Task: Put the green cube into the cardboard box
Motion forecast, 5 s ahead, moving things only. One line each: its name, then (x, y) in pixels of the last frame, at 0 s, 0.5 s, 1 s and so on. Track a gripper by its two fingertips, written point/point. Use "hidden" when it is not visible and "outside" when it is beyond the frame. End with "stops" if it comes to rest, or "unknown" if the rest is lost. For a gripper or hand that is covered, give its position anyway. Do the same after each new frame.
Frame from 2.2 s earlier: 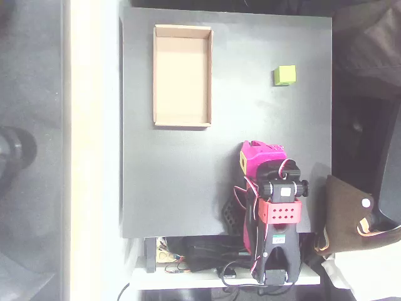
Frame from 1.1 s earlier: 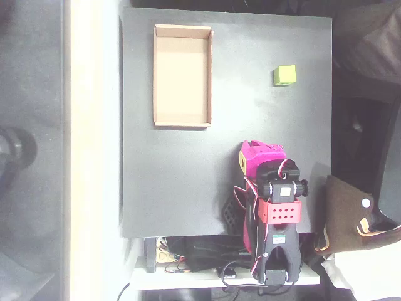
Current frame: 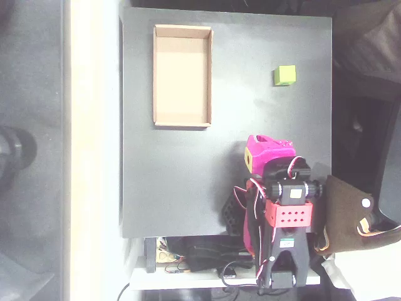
gripper: (253, 137)/(254, 137) (269, 99)/(270, 99) (278, 60)/(278, 60) (301, 37)/(302, 38) (303, 43)/(319, 48) (288, 58)/(316, 64) (275, 62)/(302, 67) (266, 70)/(292, 74) (267, 77)/(292, 82) (270, 78)/(295, 83) (271, 78)/(284, 81)

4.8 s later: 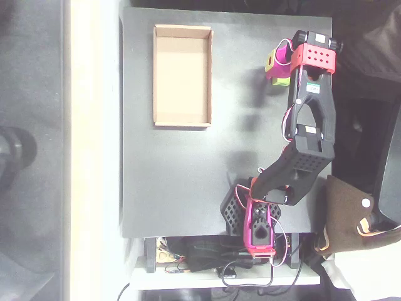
green cube: (282, 76) (281, 75) (286, 66) (305, 43) (308, 25) (215, 41) hidden hidden hidden hidden hidden
gripper: (270, 78)/(293, 83) (271, 78)/(282, 80) (278, 63)/(290, 65) (308, 32)/(323, 35) (291, 22)/(308, 23) (198, 43)/(215, 35) (169, 62)/(182, 54) (172, 82)/(183, 75) (177, 91)/(187, 85) (177, 91)/(188, 84) (176, 92)/(200, 76)

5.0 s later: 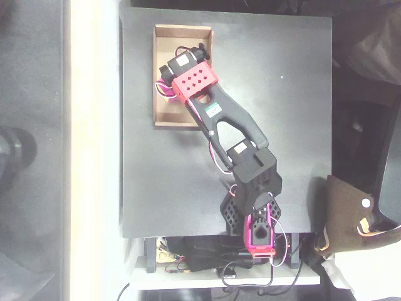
gripper: (176, 92)/(200, 76) (171, 77)/(199, 60) (181, 51)/(217, 31) (246, 31)/(293, 20) (301, 31)/(347, 33) (282, 79)/(320, 81) (270, 110)/(285, 110) (261, 118)/(265, 118) (254, 129)/(254, 129) (252, 133)/(252, 133) (250, 144)/(250, 144)

